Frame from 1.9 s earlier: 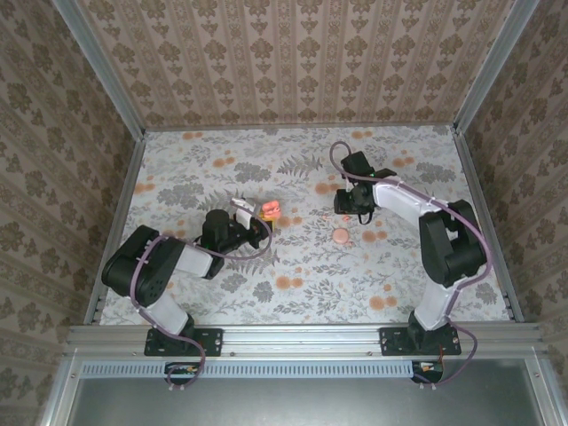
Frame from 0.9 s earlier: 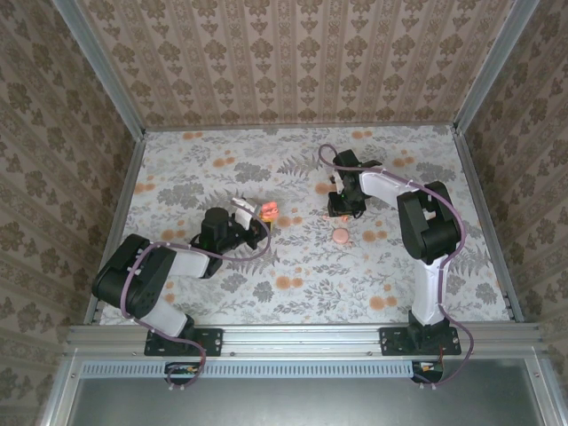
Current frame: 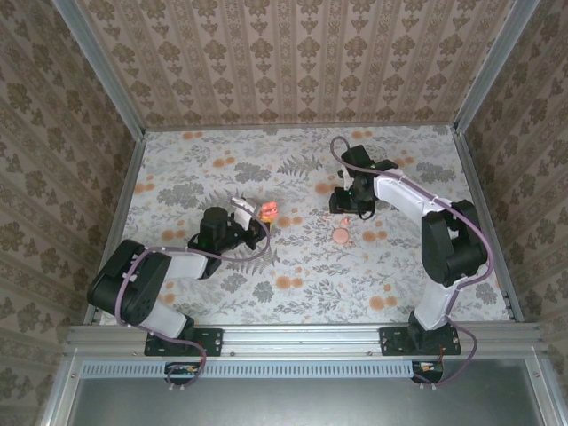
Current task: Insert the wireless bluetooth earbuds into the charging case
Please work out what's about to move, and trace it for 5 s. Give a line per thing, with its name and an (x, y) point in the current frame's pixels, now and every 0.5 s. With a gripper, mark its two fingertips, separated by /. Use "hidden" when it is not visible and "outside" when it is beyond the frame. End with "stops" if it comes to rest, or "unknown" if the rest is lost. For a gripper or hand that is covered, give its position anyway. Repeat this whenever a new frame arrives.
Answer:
coral rectangular charging case: (269, 211) (269, 210) (269, 211) (269, 211) (269, 212) (268, 212) (268, 212) (268, 212) (276, 213) (288, 211) (297, 206)
robot's left gripper: (268, 218)/(271, 220) (268, 217)/(271, 219) (268, 217)/(271, 220) (267, 218)/(271, 221) (266, 218)/(270, 221) (266, 219)/(269, 221) (266, 219)/(269, 222) (266, 218)/(269, 220) (272, 221)/(275, 224) (286, 218)/(289, 221) (297, 210)/(300, 213)
robot's right gripper: (335, 211)/(346, 212) (338, 226)/(350, 228) (338, 226)/(349, 227) (333, 214)/(342, 215) (332, 206)/(344, 207) (333, 211)/(346, 211) (334, 212)/(343, 211) (334, 211)/(341, 211) (336, 210)/(342, 210) (334, 199)/(339, 199) (320, 194)/(325, 194)

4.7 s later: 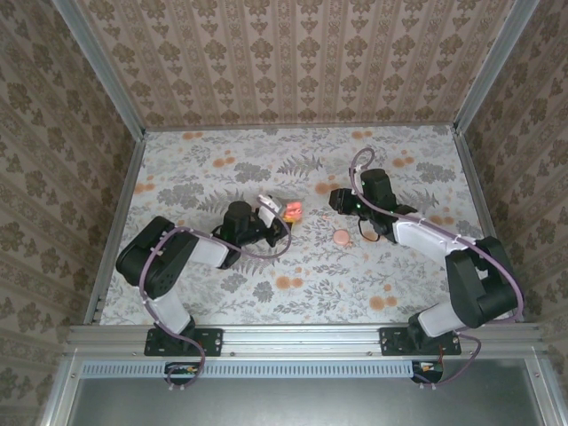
coral rectangular charging case: (293, 210) (300, 203) (300, 198) (300, 196) stops
robot's left gripper: (291, 217)/(294, 220) (299, 209)/(301, 213) (301, 205)/(304, 208) stops
robot's right gripper: (331, 196)/(336, 197) (312, 192)/(317, 192) (301, 192)/(306, 191) (299, 191)/(304, 190) (298, 189)/(302, 188) (299, 191)/(304, 191) (298, 190)/(302, 190) (298, 192)/(302, 191) (299, 195)/(305, 194) (300, 194)/(308, 193) (313, 197)/(324, 192)

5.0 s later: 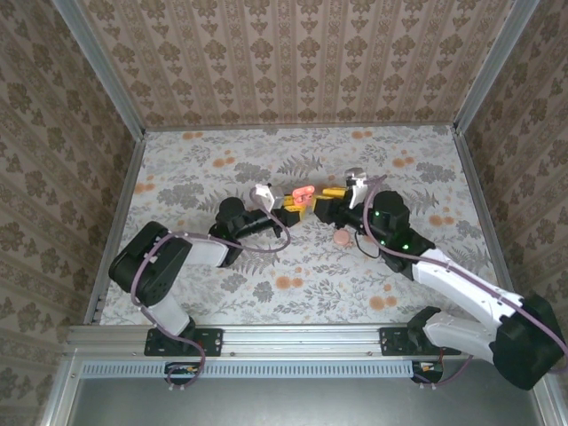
coral rectangular charging case: (304, 195) (304, 202) (304, 209) (304, 212) (304, 212) (304, 213) (304, 216) (304, 219) (304, 220) stops
coral earbud: (307, 198) (307, 205) (307, 212) hidden hidden hidden (308, 219) (309, 222) stops
robot's left gripper: (303, 203)/(306, 207) (303, 217)/(304, 222) (303, 219)/(303, 224) (302, 218)/(303, 224) (303, 220)/(303, 225) (302, 220)/(303, 225) (302, 222)/(303, 228) (303, 226)/(304, 231) stops
robot's right gripper: (313, 197)/(324, 192) (318, 219)/(330, 207) (306, 222)/(315, 211) (302, 219)/(309, 210) (302, 218)/(309, 210) (304, 215)/(312, 206) (322, 223)/(332, 201) (321, 239)/(326, 212) (313, 241)/(314, 219) (308, 237)/(308, 217) (313, 238)/(312, 220)

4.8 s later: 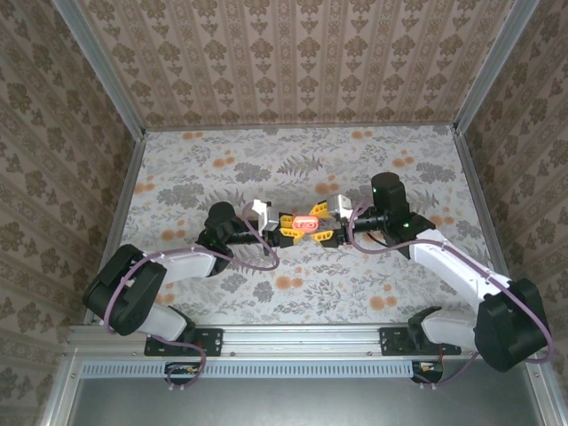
coral rectangular charging case: (305, 224) (305, 225) (305, 225) (305, 225) (305, 225) (304, 226) (303, 226) (289, 222) (265, 226) (248, 228) (249, 226)
robot's left gripper: (304, 227)/(304, 232) (304, 227)/(304, 233) (304, 228)/(304, 233) (304, 227)/(304, 233) (303, 227)/(304, 233) (301, 215)/(304, 236) (290, 204)/(300, 229) (232, 186)/(260, 198) (185, 199)/(213, 193) (179, 202)/(207, 194) (180, 203)/(208, 195)
robot's right gripper: (310, 236)/(309, 217) (320, 237)/(321, 219) (314, 233)/(313, 220) (311, 232)/(310, 221) (311, 230)/(310, 223) (311, 230)/(310, 224) (311, 229)/(310, 223) (296, 225)/(297, 222) (258, 227)/(261, 225) (251, 227)/(254, 228) (251, 224)/(257, 226)

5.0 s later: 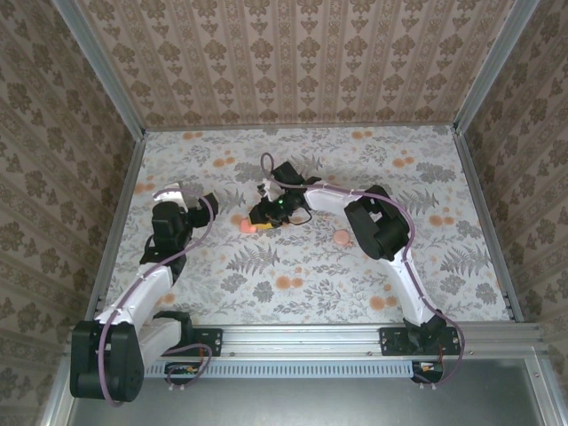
round pink charging case: (341, 237) (341, 237) (341, 237) (341, 237) (341, 237) (341, 237) (341, 237) hidden (317, 212) hidden hidden
robot's left gripper: (180, 203)/(208, 195) (180, 204)/(208, 197) (189, 207)/(215, 201) (216, 207)/(241, 205) (219, 205)/(244, 204) (219, 206)/(245, 205) (220, 205)/(245, 204) (227, 204)/(250, 206) (254, 200)/(268, 205) (275, 210)/(286, 219) (286, 218)/(295, 224)
robot's right gripper: (251, 224)/(257, 226) (253, 220)/(263, 223) (275, 207)/(287, 209) (327, 229)/(347, 227) (331, 240)/(353, 236) (331, 239)/(350, 235) (334, 240)/(348, 237) (330, 222)/(343, 219) (315, 217)/(324, 206) (298, 232)/(301, 217) (292, 230)/(295, 214)

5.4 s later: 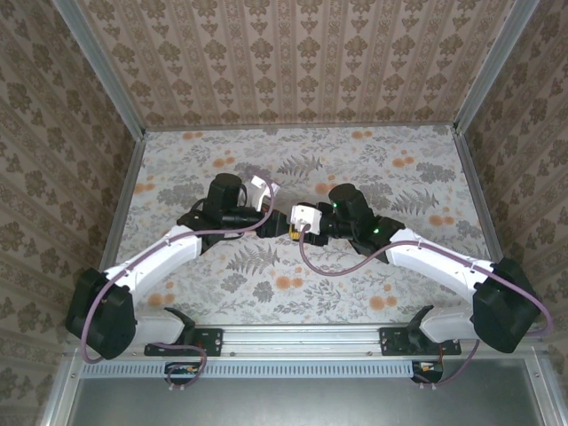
round pink charging case: hidden hidden (297, 224) (299, 229) (301, 235) stops
robot's left gripper: (290, 220)/(296, 224) (292, 220)/(295, 221) (292, 223)/(294, 226) (295, 226)/(295, 230) (298, 236)/(298, 240) (298, 237)/(298, 242) (298, 237)/(298, 242) (298, 234)/(298, 249) (300, 235)/(300, 247) stops
robot's right gripper: (290, 230)/(292, 215) (291, 228)/(294, 212) (302, 223)/(311, 198) (308, 238)/(309, 217) (306, 237)/(303, 222) (308, 242)/(304, 230) (304, 239)/(303, 237) stops

